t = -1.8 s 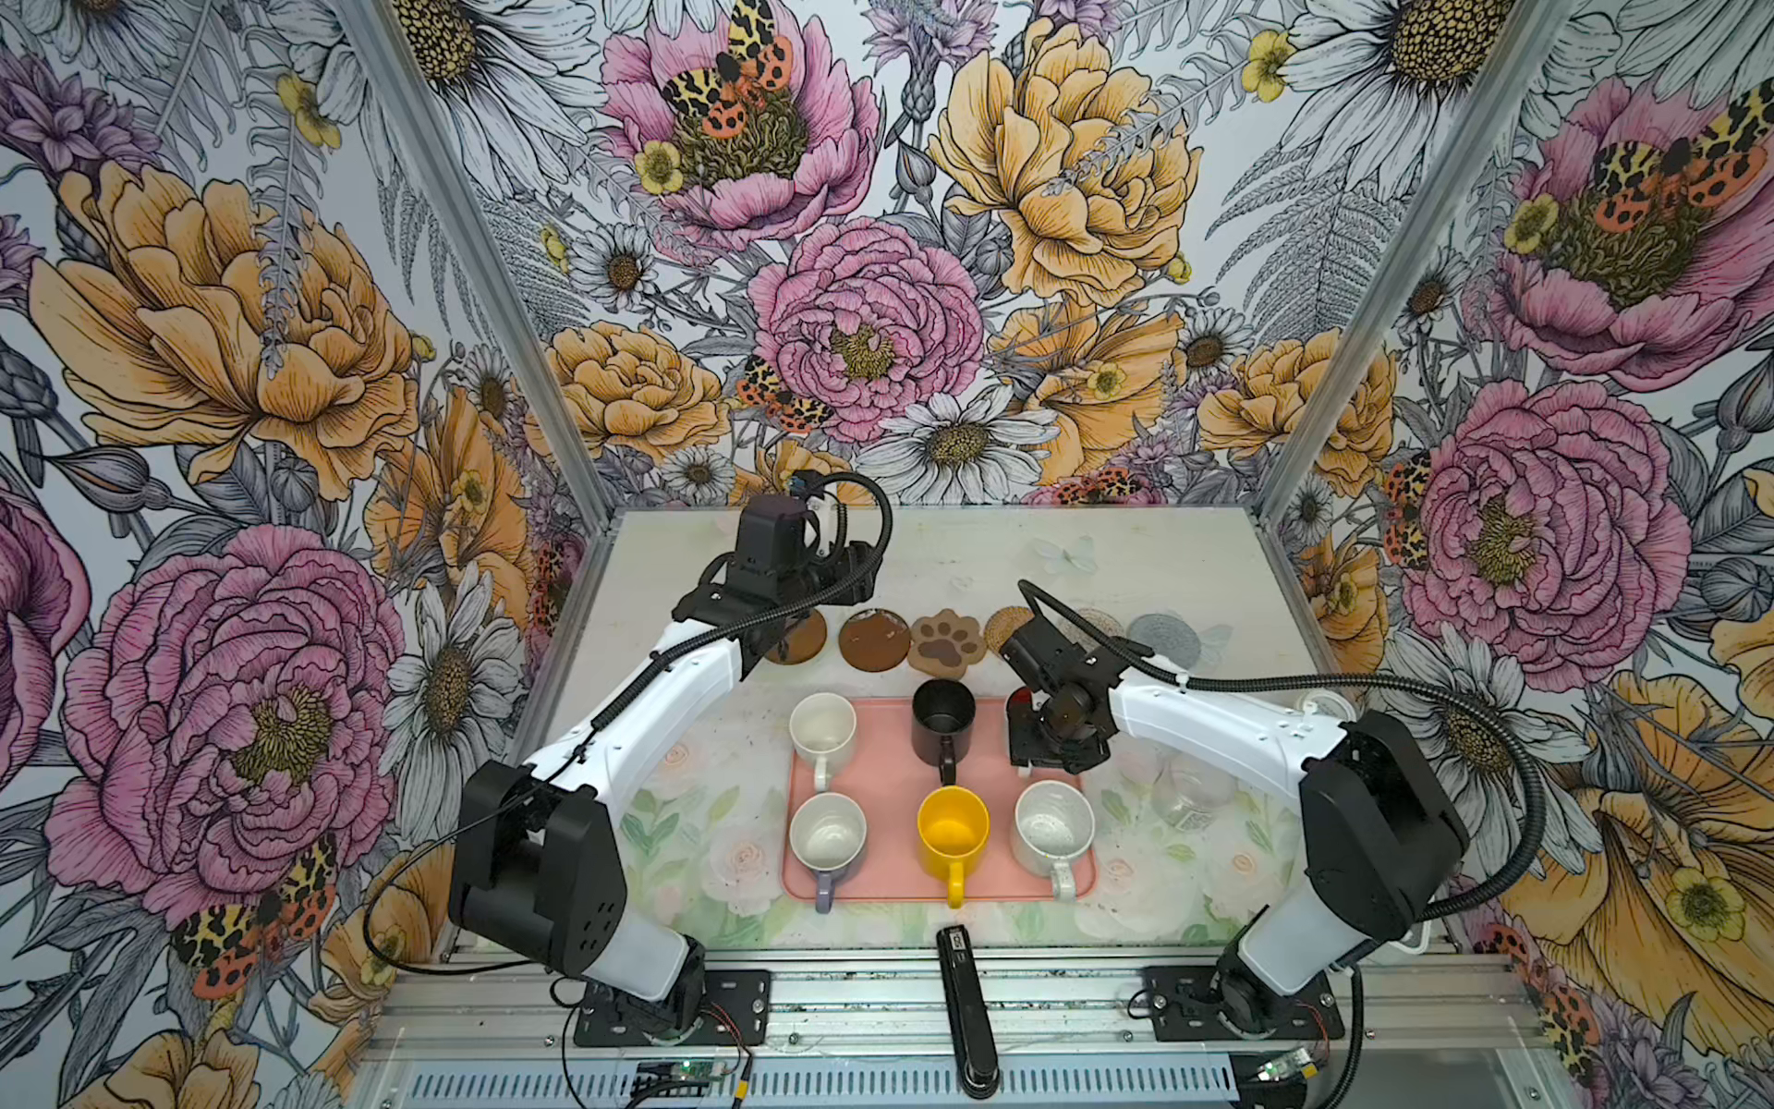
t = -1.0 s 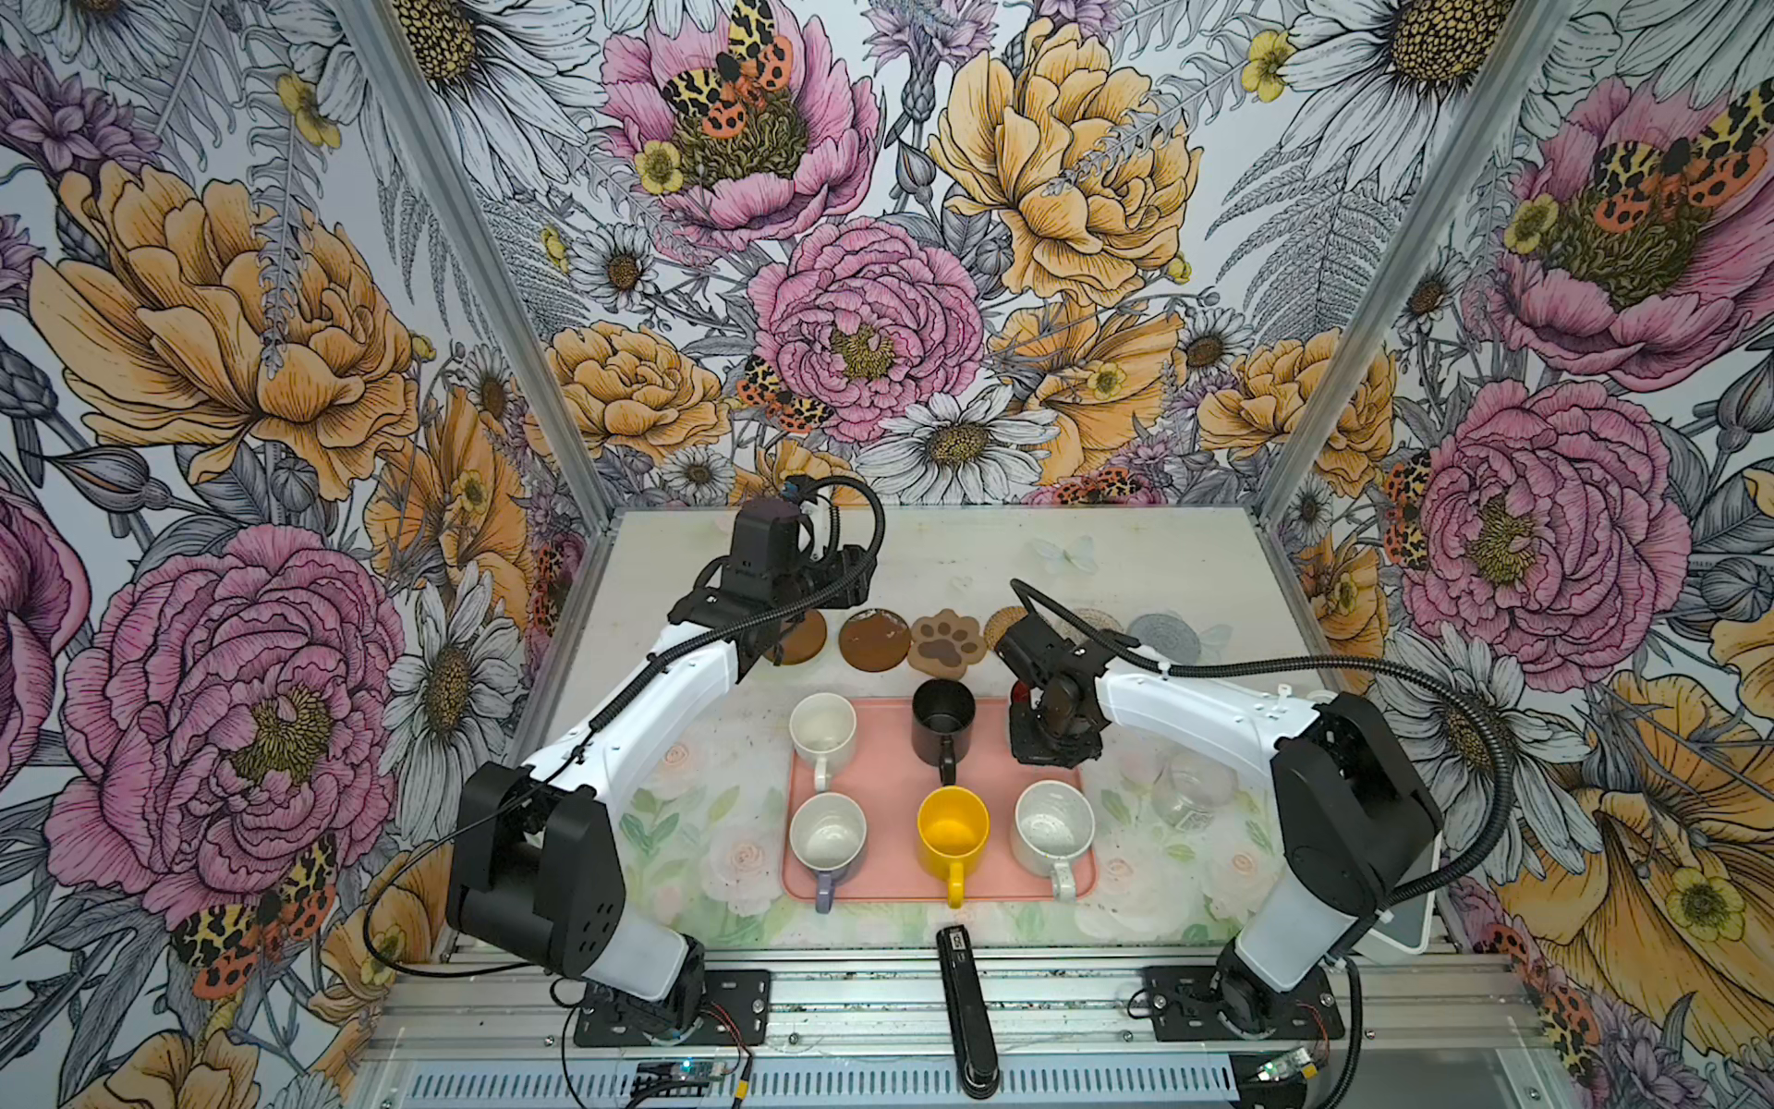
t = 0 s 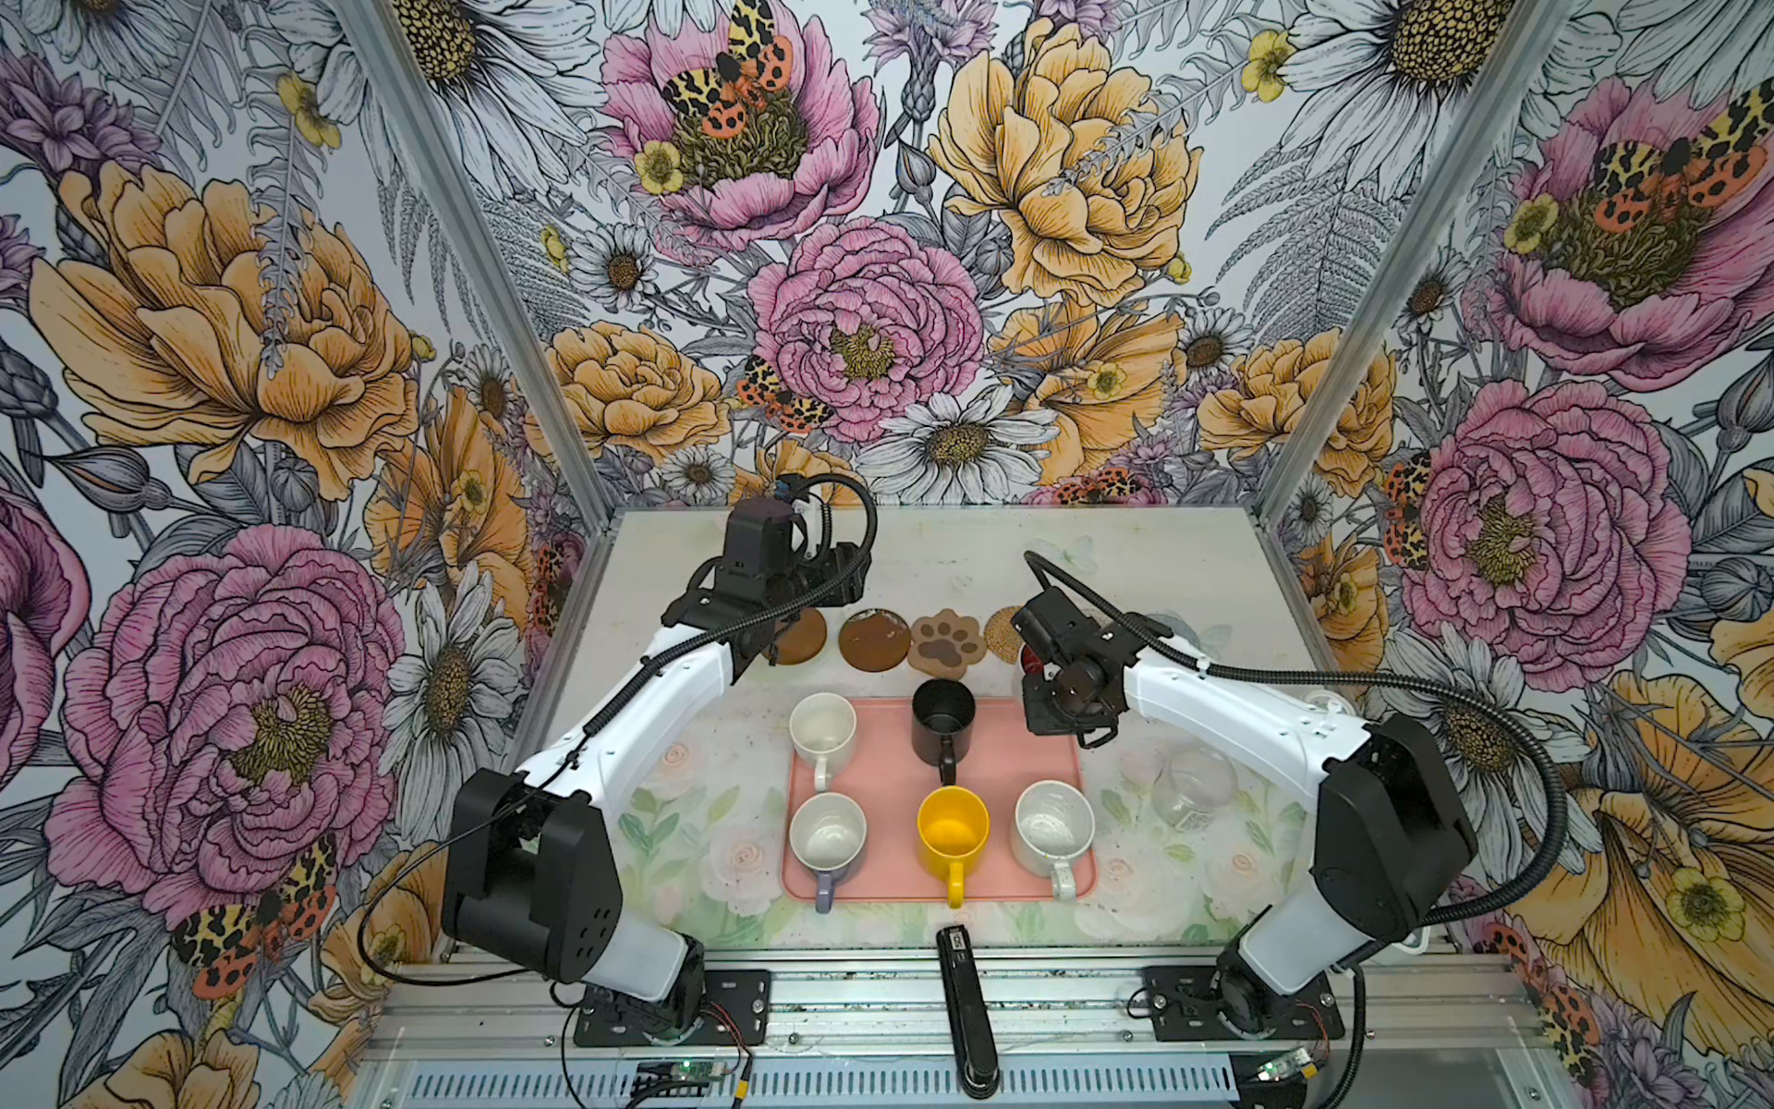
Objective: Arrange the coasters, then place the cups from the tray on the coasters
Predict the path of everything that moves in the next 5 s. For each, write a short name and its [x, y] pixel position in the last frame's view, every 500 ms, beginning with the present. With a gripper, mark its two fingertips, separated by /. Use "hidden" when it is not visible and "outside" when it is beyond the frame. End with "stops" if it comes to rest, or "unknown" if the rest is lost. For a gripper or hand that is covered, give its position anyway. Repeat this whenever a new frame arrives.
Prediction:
white mug with red interior: [1053, 688] [1114, 621] [1170, 602] [1174, 612] [1177, 620] stops
robot's left gripper: [826, 559]/[868, 558] [823, 560]/[865, 558] [821, 562]/[864, 560] [821, 562]/[863, 559] [822, 562]/[864, 559] [822, 563]/[864, 559] [822, 563]/[864, 560] [822, 563]/[864, 560] [820, 562]/[863, 559] [821, 605]/[869, 606] [793, 683]/[848, 686]
robot's right gripper: [1048, 718]/[1059, 718] [1111, 653]/[1122, 653] [1162, 635]/[1173, 637] [1162, 637]/[1173, 639] [1168, 653]/[1179, 655] [1166, 662]/[1177, 664] [1167, 663]/[1177, 665] [1166, 664]/[1176, 666] [1160, 658]/[1183, 664] [1166, 649]/[1203, 660] [1145, 638]/[1184, 647]

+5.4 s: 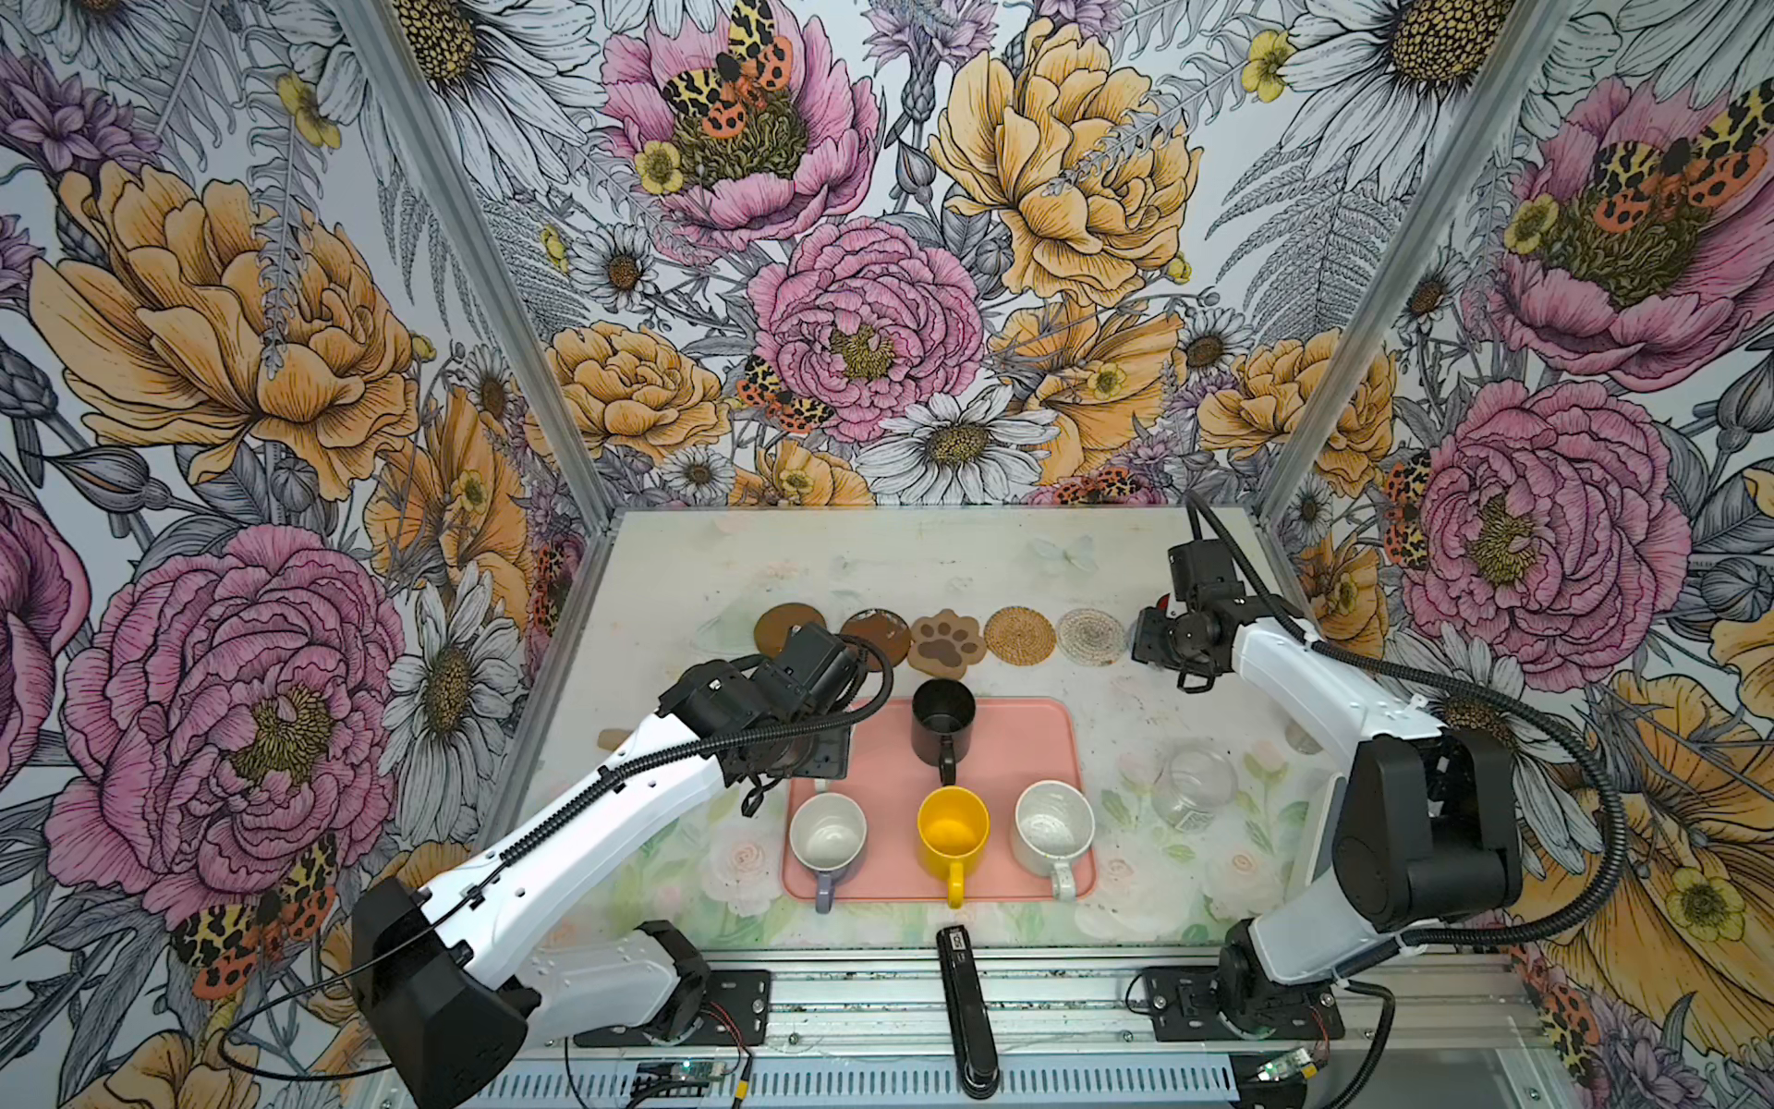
robot's left gripper: [783, 746]/[837, 749] [791, 767]/[837, 771] [805, 772]/[843, 774] [807, 773]/[837, 772] [813, 777]/[834, 775] [817, 777]/[826, 777] [808, 751]/[816, 749] [800, 677]/[808, 676] [789, 650]/[797, 649] stops

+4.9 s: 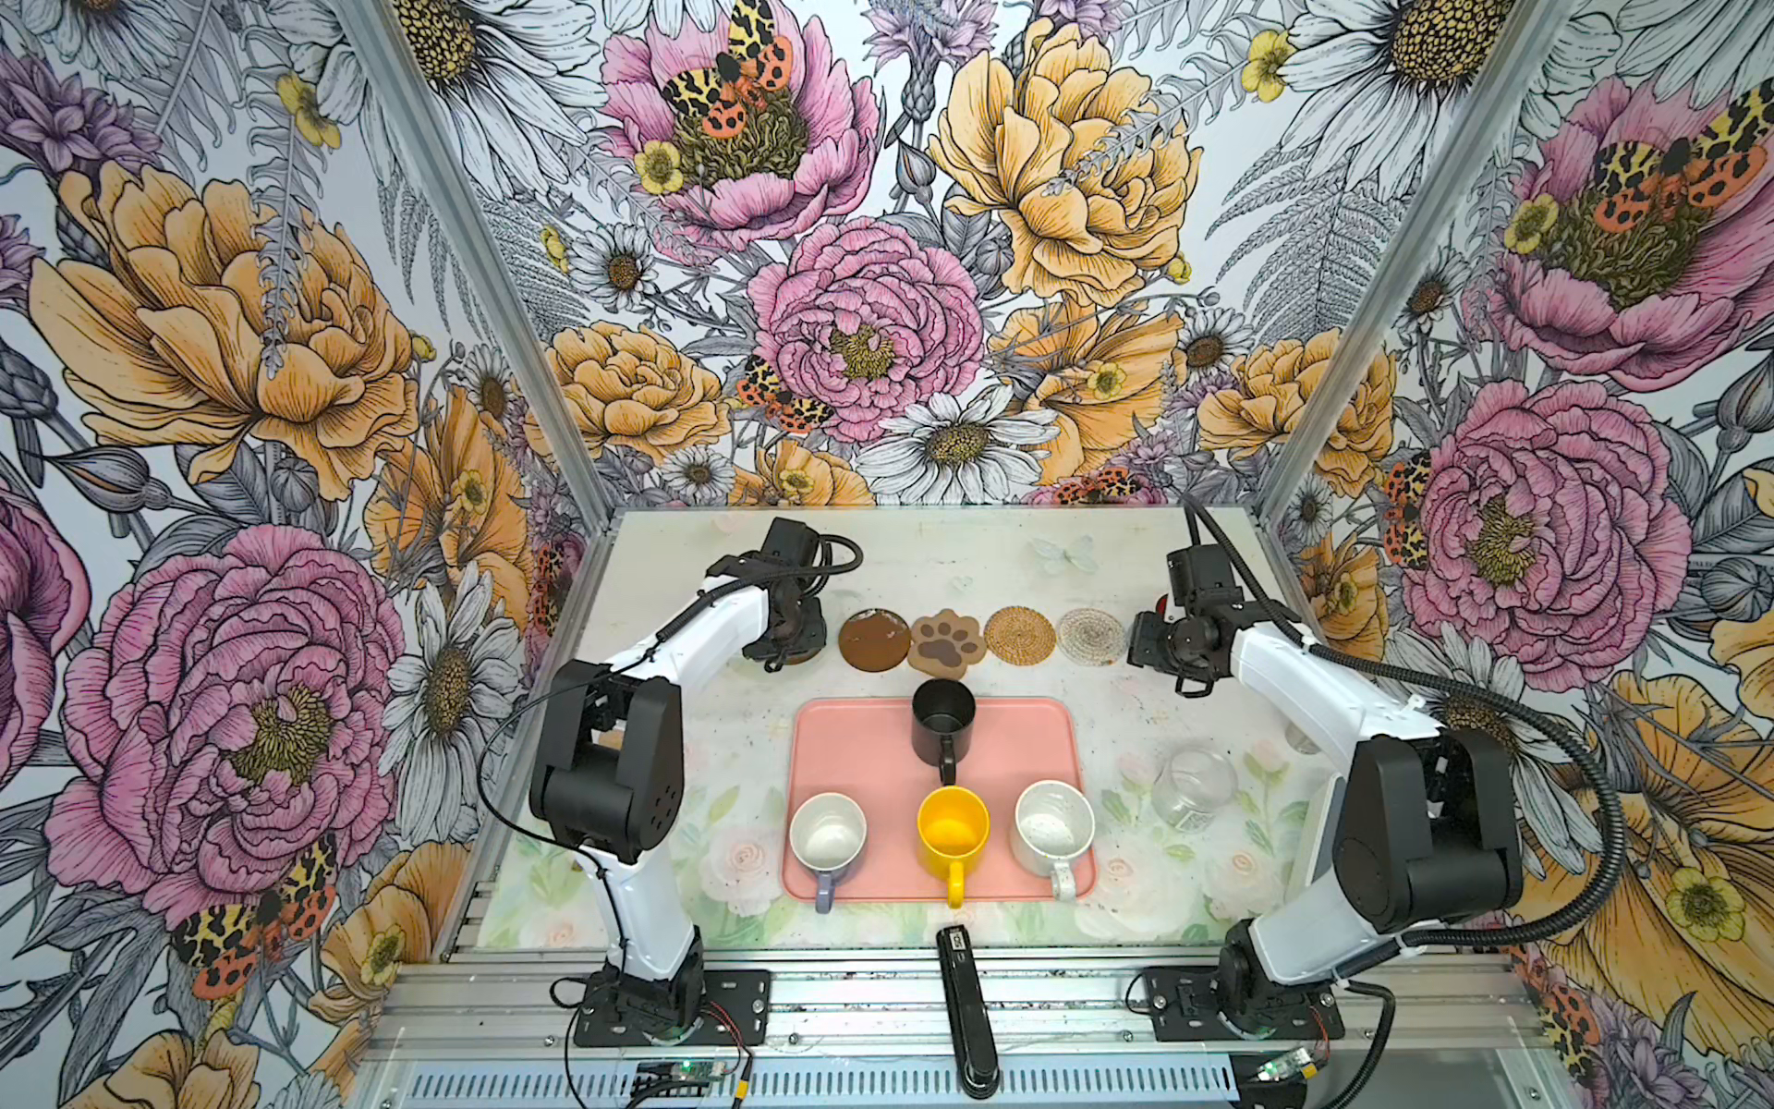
robot's left gripper: [788, 645]/[796, 644] [787, 651]/[795, 650] [786, 650]/[797, 649] [782, 648]/[801, 645] [781, 607]/[803, 604] [824, 594]/[853, 594] [841, 595]/[874, 597] [847, 587]/[879, 589] stops
robot's right gripper: [1132, 648]/[1174, 658] [1131, 648]/[1173, 658] [1131, 648]/[1173, 658] [1130, 653]/[1173, 664] [1134, 636]/[1179, 647] [1067, 643]/[1112, 645] [1017, 760]/[1060, 746] [1024, 844]/[1063, 822] [1045, 880]/[1081, 859] stops

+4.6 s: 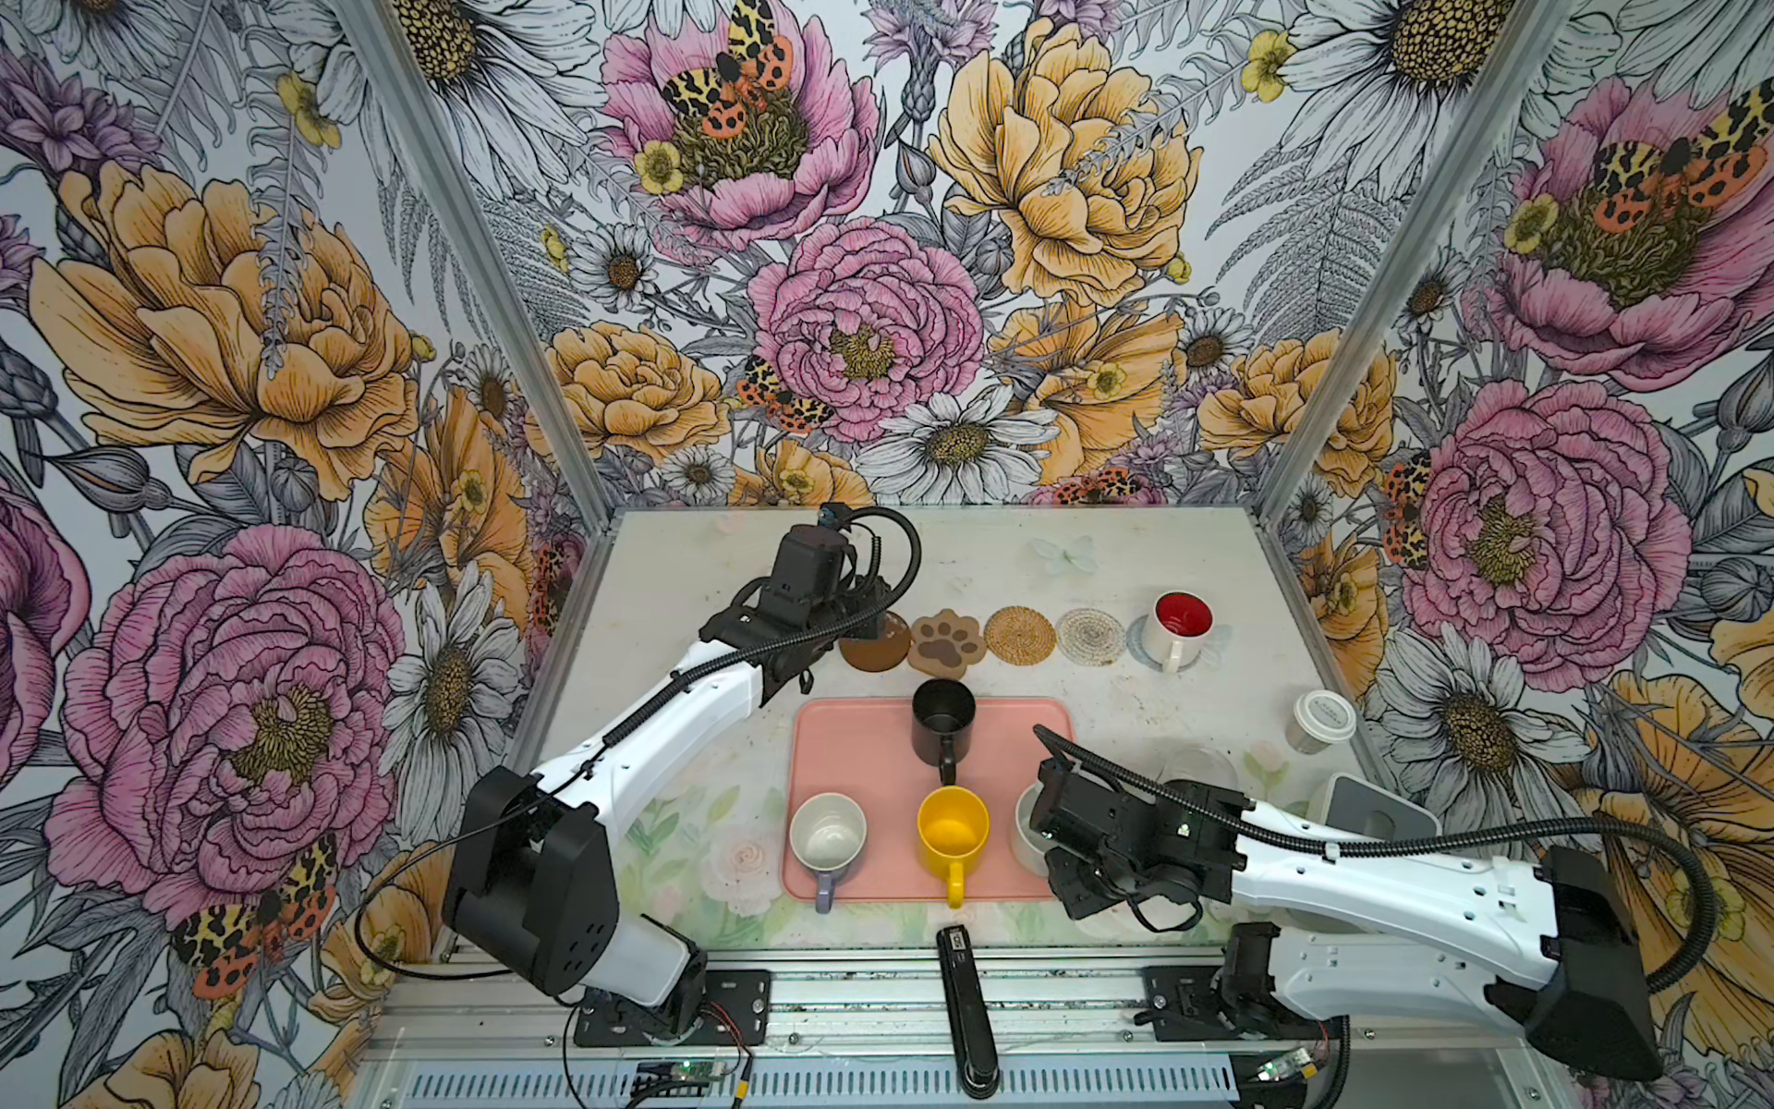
wide white speckled mug: [1053, 832] [1053, 832] [1053, 830] [1052, 824] [1042, 779] [1070, 682] [1098, 618] stops
robot's right gripper: [1054, 886]/[1082, 874] [1054, 879]/[1081, 871] [1052, 876]/[1079, 869] [1056, 873]/[1069, 869] [1041, 831]/[1054, 828] [1066, 742]/[1079, 740] [1093, 667]/[1105, 667] [1099, 649]/[1111, 649] stops

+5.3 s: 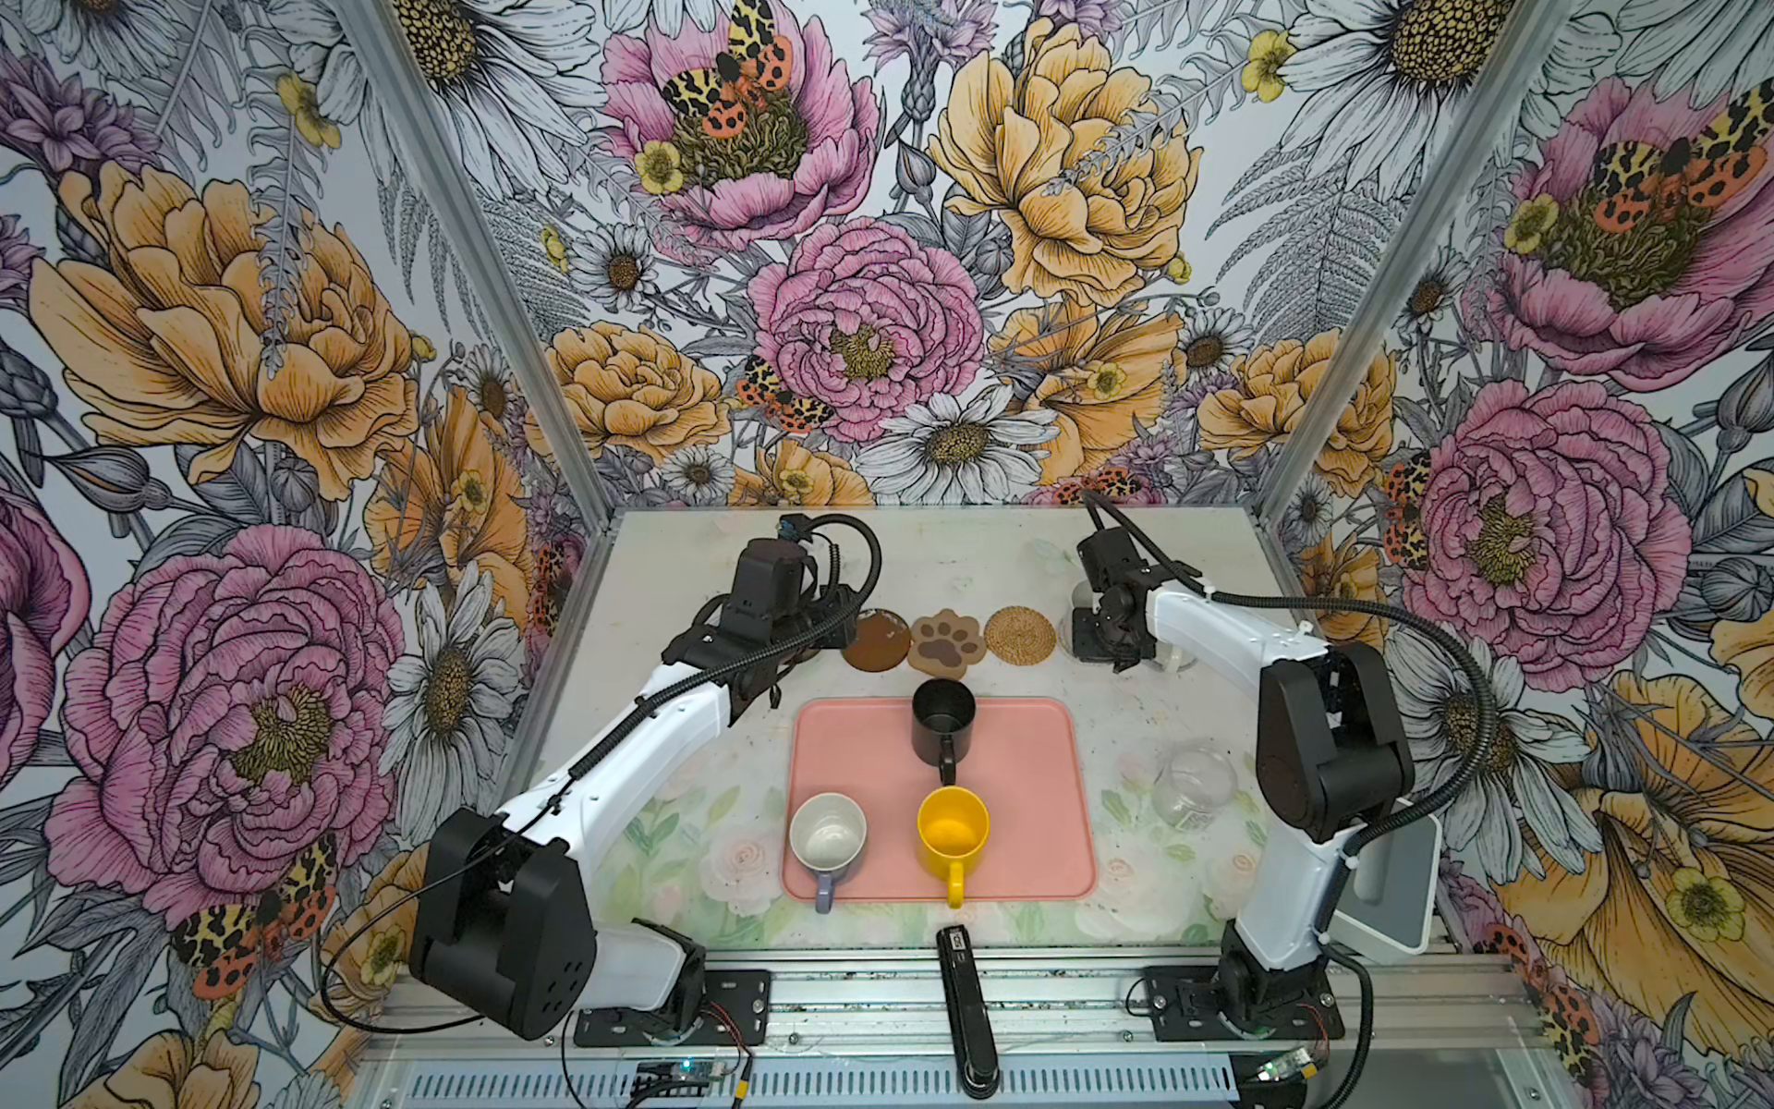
robot's left gripper: [828, 601]/[859, 600] [827, 603]/[859, 602] [826, 600]/[858, 599] [842, 609]/[875, 610] [882, 666]/[923, 678] [897, 701]/[939, 716] [912, 733]/[956, 750] [917, 744]/[963, 758] stops
robot's right gripper: [1095, 649]/[1107, 650] [1088, 646]/[1111, 647] [1086, 650]/[1121, 653] [1085, 653]/[1126, 658] [1076, 648]/[1119, 652] [1070, 511]/[1122, 523] [1050, 557]/[1097, 567] stops

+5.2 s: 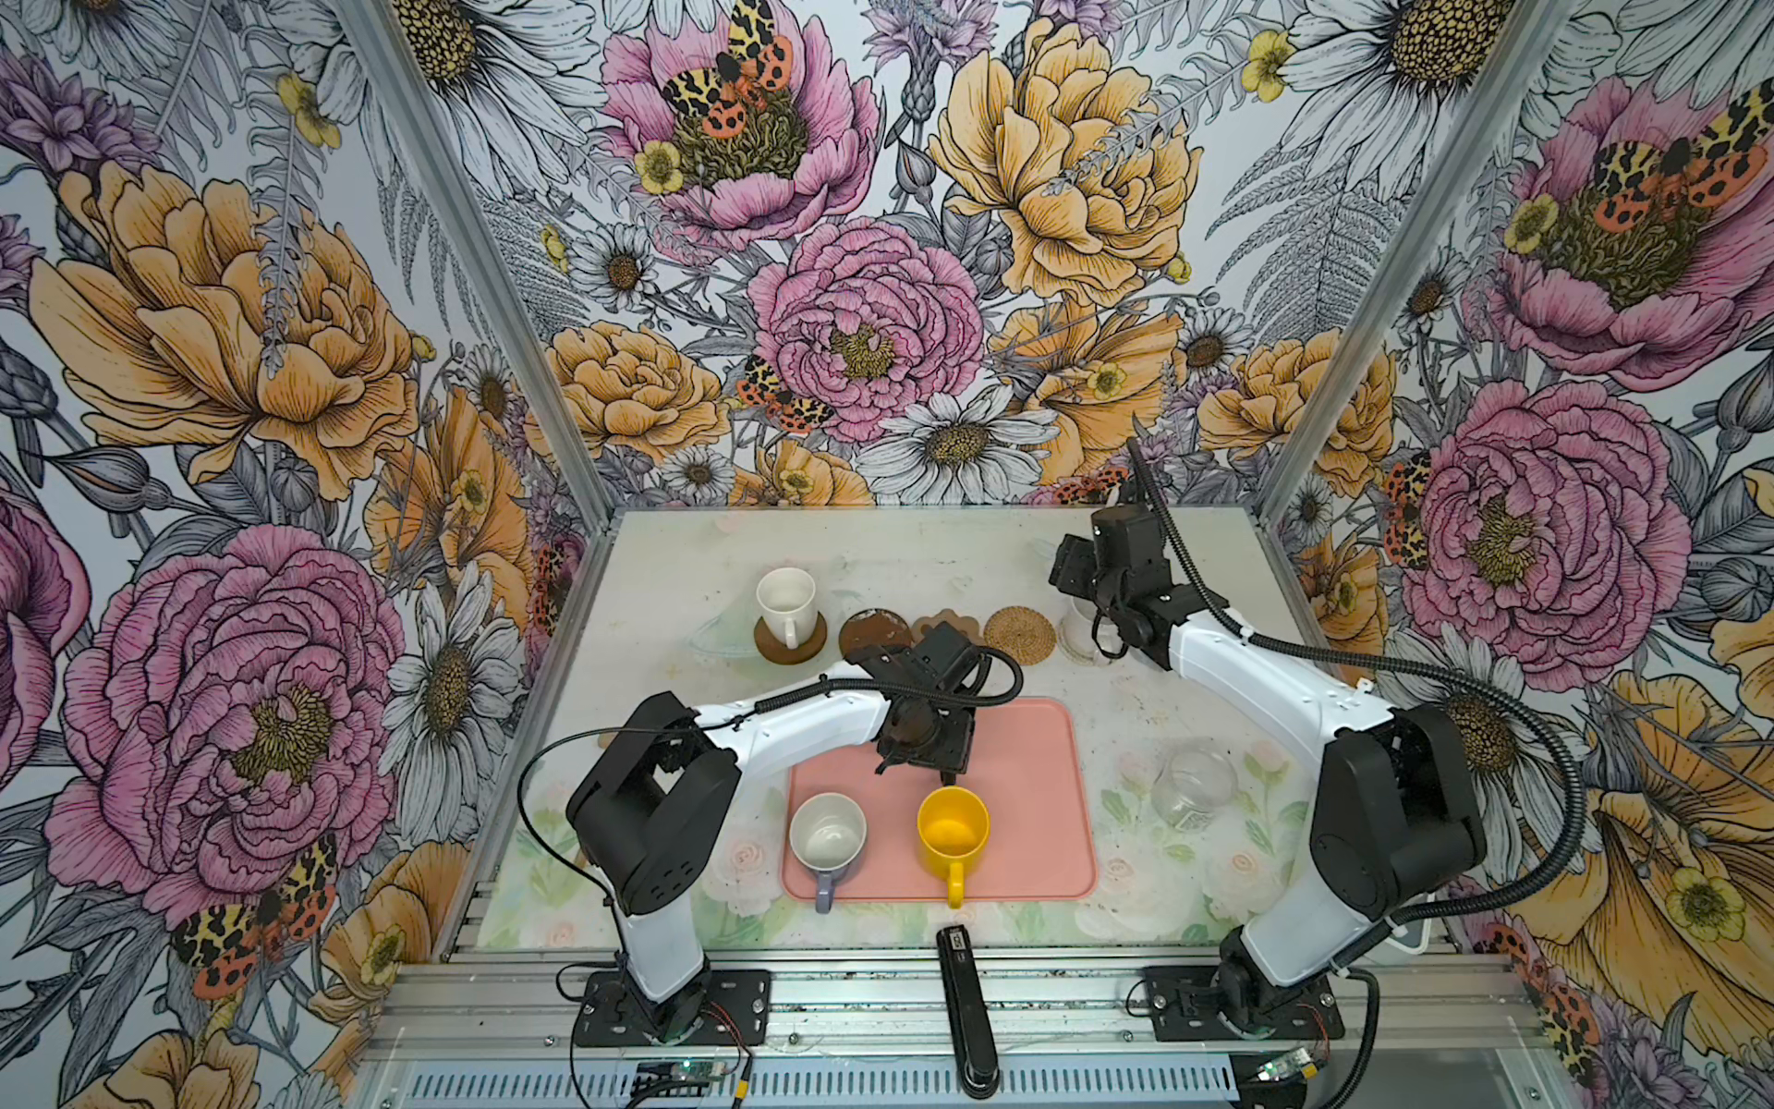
black mug: [942, 724] [940, 720] [937, 716] [932, 711] [916, 679] [885, 625] stops
robot's left gripper: [924, 753]/[965, 760] [928, 754]/[955, 758] [930, 753]/[940, 755] [924, 752]/[934, 753] [906, 707]/[916, 709] [869, 654]/[879, 654] [869, 636]/[879, 636] [870, 644]/[879, 644] stops

